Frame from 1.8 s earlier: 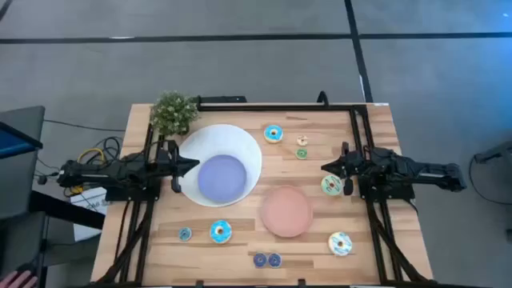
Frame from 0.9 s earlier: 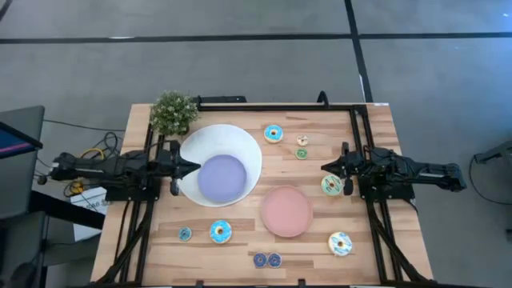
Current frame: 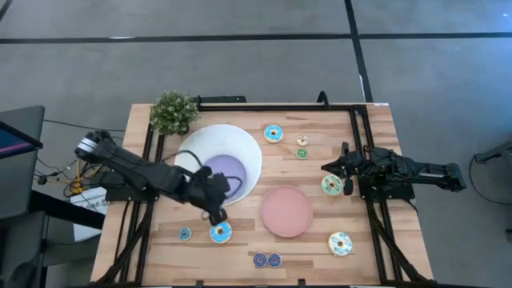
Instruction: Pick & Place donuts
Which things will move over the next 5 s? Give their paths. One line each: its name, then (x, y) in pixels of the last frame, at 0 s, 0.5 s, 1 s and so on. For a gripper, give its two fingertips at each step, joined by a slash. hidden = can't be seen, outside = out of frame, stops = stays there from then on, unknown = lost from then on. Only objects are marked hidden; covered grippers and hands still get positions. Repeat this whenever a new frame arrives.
large blue frosted donut: (221, 232) (221, 232) (221, 232) (221, 232) (221, 232) hidden hidden hidden hidden (223, 166) (215, 168)
robot's left gripper: (227, 199)/(227, 199) (224, 218)/(226, 220) (216, 218)/(223, 223) (212, 219)/(222, 226) (209, 223)/(219, 231) (210, 222)/(220, 229) (214, 221)/(223, 229) (215, 223)/(221, 228) (226, 184)/(231, 190) (220, 161)/(223, 168) (209, 164)/(212, 169)

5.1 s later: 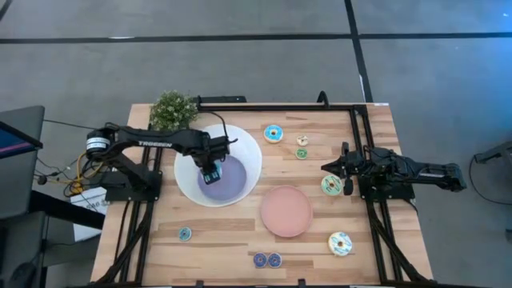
large blue frosted donut: (213, 169) (212, 173) (211, 176) (211, 177) stops
robot's left gripper: (208, 165)/(210, 170) (209, 167)/(210, 173) (209, 168)/(211, 175) (207, 170)/(208, 177) (208, 171)/(210, 178) stops

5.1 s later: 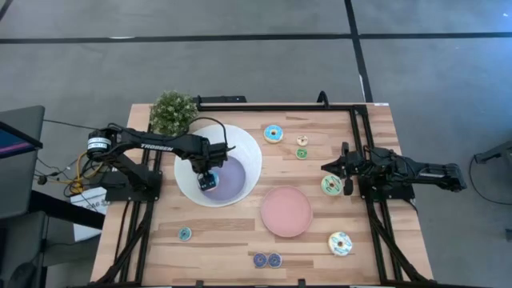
robot's left gripper: (203, 169)/(207, 181) (206, 161)/(211, 174) (236, 148)/(245, 160) (254, 158)/(261, 168) (272, 188)/(272, 188) (264, 192)/(264, 192) (238, 177)/(238, 177) (222, 174)/(222, 174) stops
robot's right gripper: (321, 168)/(321, 168) (321, 168)/(321, 168) (321, 168)/(321, 168) (321, 168)/(321, 168) (320, 166)/(320, 166) (321, 162)/(321, 162) (304, 145)/(304, 145) (301, 142)/(305, 141) (295, 154)/(310, 151) (295, 158)/(307, 155) (296, 157)/(306, 155)

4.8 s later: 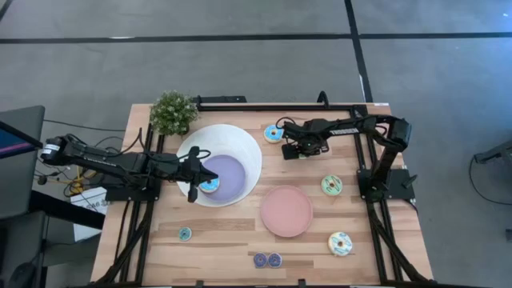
small green donut: (302, 154) (301, 156) hidden (282, 199) stops
robot's left gripper: (218, 176)/(218, 176) (219, 176)/(219, 176) (219, 176)/(219, 176) (218, 177)/(218, 177) (217, 180)/(217, 180) (217, 180)/(217, 180) (217, 180)/(217, 180) (217, 180)/(217, 180) (218, 178)/(218, 178) (218, 169)/(218, 169) (217, 166)/(217, 166)
robot's right gripper: (296, 157)/(306, 155) (294, 160)/(302, 158) (287, 186)/(295, 184) (276, 198)/(285, 196) (274, 199)/(285, 196) (275, 200)/(286, 197) (276, 187)/(285, 181) (276, 183)/(285, 177) (279, 176)/(286, 169) (285, 156)/(293, 150) (295, 136)/(305, 132)

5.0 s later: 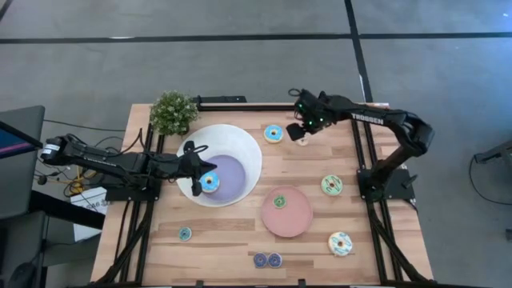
robot's right gripper: (295, 136)/(305, 132) (297, 144)/(306, 140) (297, 142)/(307, 138) (297, 141)/(310, 135) (294, 145)/(307, 139) (296, 144)/(307, 139) (298, 143)/(306, 139) (298, 143)/(304, 138) (297, 150)/(304, 146) (293, 187)/(301, 184) (292, 202)/(300, 199)

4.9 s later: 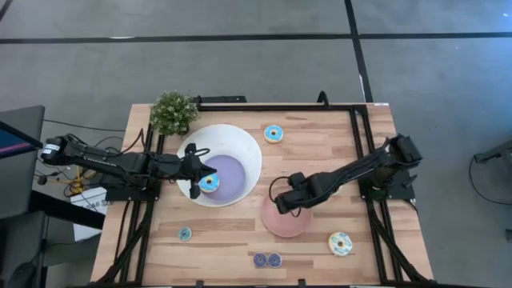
robot's right gripper: (291, 202)/(299, 199) (291, 200)/(299, 197) (290, 200)/(299, 197) (289, 200)/(300, 196) (288, 198)/(299, 194) (290, 197)/(300, 193) (311, 201)/(321, 194) (337, 194)/(346, 185) (336, 182)/(342, 173) stops

